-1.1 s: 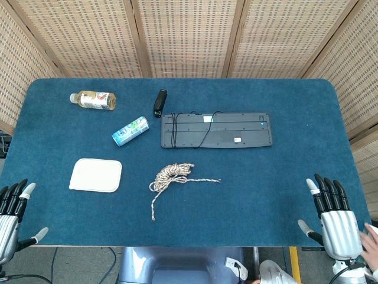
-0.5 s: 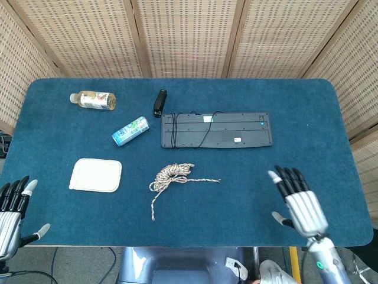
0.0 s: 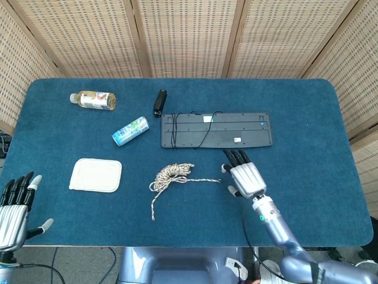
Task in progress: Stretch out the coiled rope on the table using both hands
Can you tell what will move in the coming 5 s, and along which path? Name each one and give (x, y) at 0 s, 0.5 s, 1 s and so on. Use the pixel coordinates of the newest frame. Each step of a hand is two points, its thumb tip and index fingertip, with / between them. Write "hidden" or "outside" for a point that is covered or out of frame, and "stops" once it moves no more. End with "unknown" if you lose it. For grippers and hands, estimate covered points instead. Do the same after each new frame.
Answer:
left robot hand: (52, 220)/(40, 176) (54, 217)/(44, 173) (54, 216)/(44, 173) (59, 215)/(51, 173) (93, 209)/(92, 181) (142, 205)/(146, 201) (153, 211)/(158, 210) (156, 214)/(161, 215) (157, 213)/(160, 215) (157, 213)/(161, 215) (152, 206)/(156, 208)
right robot hand: (229, 187)/(223, 170) (218, 188)/(213, 175) (214, 185)/(211, 177) (213, 183)/(211, 179) (212, 183)/(209, 178) (211, 182)/(208, 177) (211, 181)/(209, 177) (211, 181)/(209, 177) (212, 181)/(210, 177) stops

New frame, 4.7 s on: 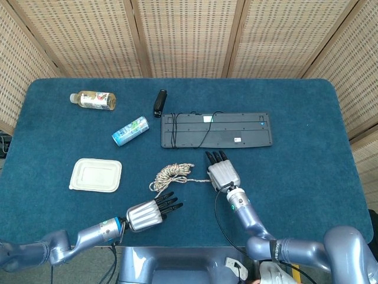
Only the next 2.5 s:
coiled beige rope: (174, 179) (175, 176) (168, 173) (161, 167) (157, 160) (156, 160)
left robot hand: (157, 212)/(161, 214) (148, 202)/(152, 204) (105, 181)/(108, 180) (71, 165)/(73, 162) (68, 173)/(77, 159) (64, 182)/(68, 149)
right robot hand: (212, 181)/(210, 177) (214, 178)/(212, 175) (239, 169)/(237, 165) (258, 162)/(257, 159) (260, 169)/(255, 151) (264, 176)/(258, 142)

